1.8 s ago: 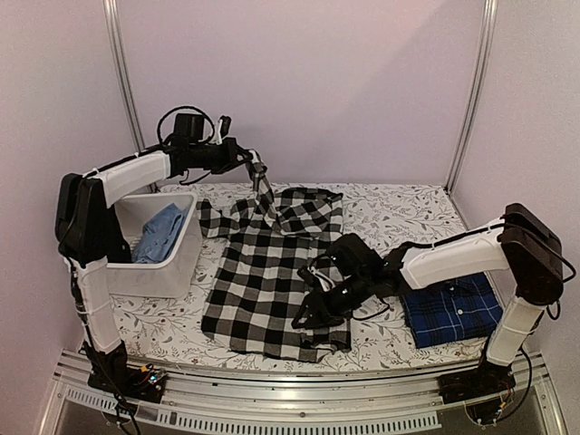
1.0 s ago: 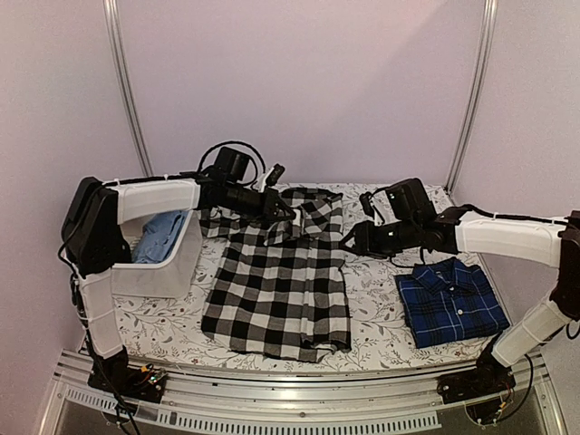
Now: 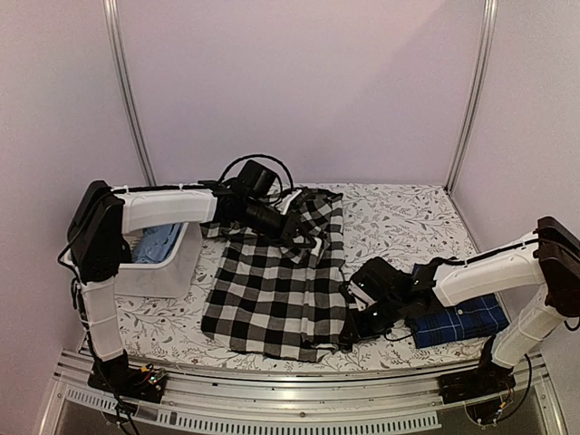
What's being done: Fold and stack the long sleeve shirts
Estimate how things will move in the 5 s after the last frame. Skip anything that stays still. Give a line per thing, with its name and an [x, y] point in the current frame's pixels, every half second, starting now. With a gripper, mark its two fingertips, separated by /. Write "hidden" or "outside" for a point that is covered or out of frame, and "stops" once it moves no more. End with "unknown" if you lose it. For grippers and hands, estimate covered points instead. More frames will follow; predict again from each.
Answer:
black and white checkered shirt: [277, 275] [277, 275] [277, 275] [279, 276] [279, 276] [279, 276] [279, 276] [280, 276] [289, 275] [313, 271] [317, 271]
robot's left gripper: [314, 246]/[315, 246] [320, 274]/[320, 274] [325, 287]/[327, 288] [323, 288]/[334, 291] [306, 247]/[314, 245] [303, 244]/[310, 243] [301, 229]/[309, 227] [273, 225]/[283, 222] [249, 230]/[261, 228] [252, 215]/[264, 213] [248, 221]/[261, 218]
robot's right gripper: [340, 340]/[344, 339] [350, 298]/[364, 299] [355, 282]/[370, 284] [350, 287]/[363, 287] [324, 283]/[330, 284] [325, 299]/[331, 299] [315, 257]/[322, 259] [311, 269]/[318, 272] [323, 268]/[328, 272] [352, 261]/[357, 266] [349, 252]/[356, 257]

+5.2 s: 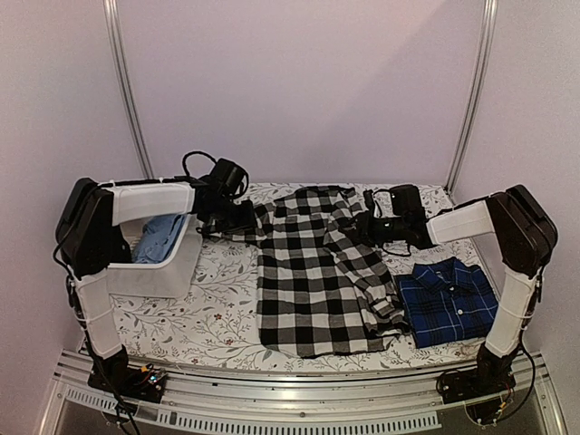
black and white checkered shirt: [319, 271] [319, 271] [322, 266] [326, 262] [327, 260] [327, 260] [327, 260] [327, 260] [326, 262] [325, 265] [327, 268]
robot's left gripper: [243, 228]/[256, 225] [236, 231]/[249, 228] [237, 232]/[250, 229] [229, 209]/[245, 203] [223, 218]/[242, 214] [236, 216]/[237, 216] [239, 201]/[239, 201] [239, 203]/[239, 203] [238, 195]/[238, 195] [241, 195]/[241, 195] [303, 215]/[312, 216]
robot's right gripper: [340, 230]/[346, 234] [332, 233]/[337, 238] [353, 221]/[358, 227] [344, 205]/[351, 214] [355, 190]/[362, 198] [362, 195]/[370, 202] [324, 252]/[336, 253] [287, 306]/[299, 302] [266, 324]/[275, 319] [256, 331]/[265, 327] [323, 247]/[337, 248]

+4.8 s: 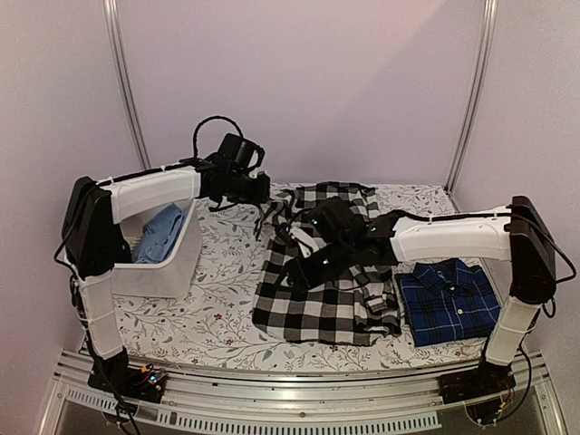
robot's left gripper: [264, 195]/[264, 195] [310, 234]/[324, 236] [277, 231]/[288, 230] [276, 241]/[289, 240] [278, 243]/[290, 242] [287, 240]/[287, 240] [313, 222]/[313, 222] [327, 227]/[327, 227] [334, 228]/[334, 228] [298, 254]/[309, 254] [245, 310]/[259, 309]
robot's right gripper: [276, 287]/[288, 283] [327, 247]/[342, 249] [330, 248]/[345, 250] [333, 250]/[349, 251] [333, 250]/[349, 251] [335, 248]/[350, 249] [331, 225]/[347, 229] [327, 215]/[344, 225] [328, 216]/[336, 222] [351, 226]/[352, 227] [367, 258]/[368, 258]

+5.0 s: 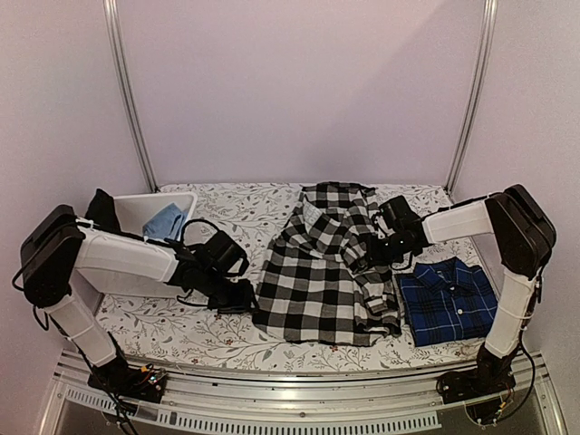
black and white checkered shirt: [328, 271] [328, 271] [323, 281] [319, 289] [320, 285] [324, 277] [333, 273] [338, 273] stops
robot's left gripper: [245, 311]/[259, 310] [257, 317]/[257, 317] [237, 333]/[240, 332] [227, 324]/[239, 323] [240, 325]/[241, 325] [260, 304]/[260, 304] [295, 311]/[295, 311] [321, 318]/[321, 318] [329, 325]/[329, 325] [334, 327]/[334, 327] [331, 322]/[344, 326]
robot's right gripper: [367, 259]/[368, 259] [367, 260]/[368, 260] [358, 276]/[359, 276] [343, 228]/[344, 228] [326, 186]/[328, 186] [323, 138]/[324, 138] [364, 123]/[365, 123] [375, 121]/[376, 122] [378, 124]/[379, 124] [380, 130]/[381, 130] [372, 140]/[373, 140]

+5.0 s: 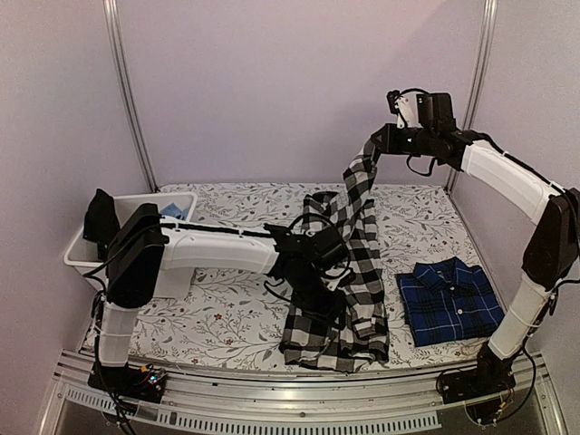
robot's left gripper: [331, 323]/[343, 327] [303, 246]/[313, 245] [313, 224]/[320, 222] [309, 227]/[315, 225] [308, 225]/[314, 221] [298, 213]/[308, 208] [281, 232]/[289, 228] [281, 301]/[292, 299] [287, 311]/[291, 311] [296, 311]/[296, 311] [294, 316]/[295, 316]
robot's right gripper: [373, 138]/[374, 138] [355, 175]/[356, 175] [338, 215]/[339, 215] [317, 263]/[319, 262] [308, 278]/[319, 277] [337, 228]/[349, 230] [327, 217]/[334, 219] [327, 222]/[334, 225] [331, 233]/[337, 236] [331, 230]/[338, 233] [326, 225]/[331, 228]

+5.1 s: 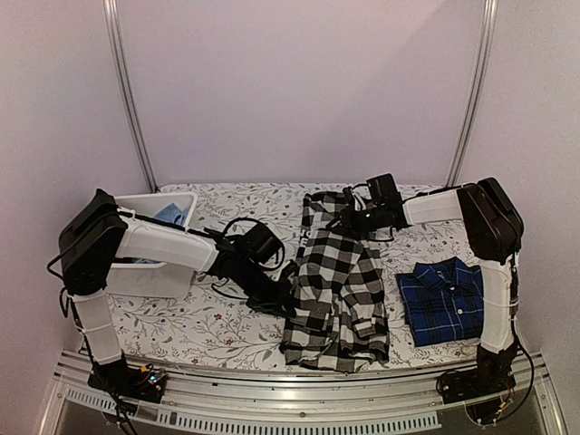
robot's left gripper: [293, 316]/[295, 316] [287, 323]/[291, 322] [305, 278]/[311, 278] [314, 272]/[319, 272] [312, 274]/[317, 273] [294, 283]/[300, 282] [294, 280]/[300, 279] [320, 276]/[326, 275] [313, 290]/[319, 289] [310, 290]/[315, 289] [305, 290]/[311, 289]
robot's right gripper: [328, 227]/[333, 230] [335, 233]/[340, 236] [339, 215]/[344, 218] [339, 233]/[344, 235] [339, 246]/[344, 248] [325, 245]/[329, 247] [330, 240]/[334, 242] [334, 234]/[341, 237] [351, 228]/[360, 230] [367, 260]/[376, 262] [363, 266]/[370, 267]

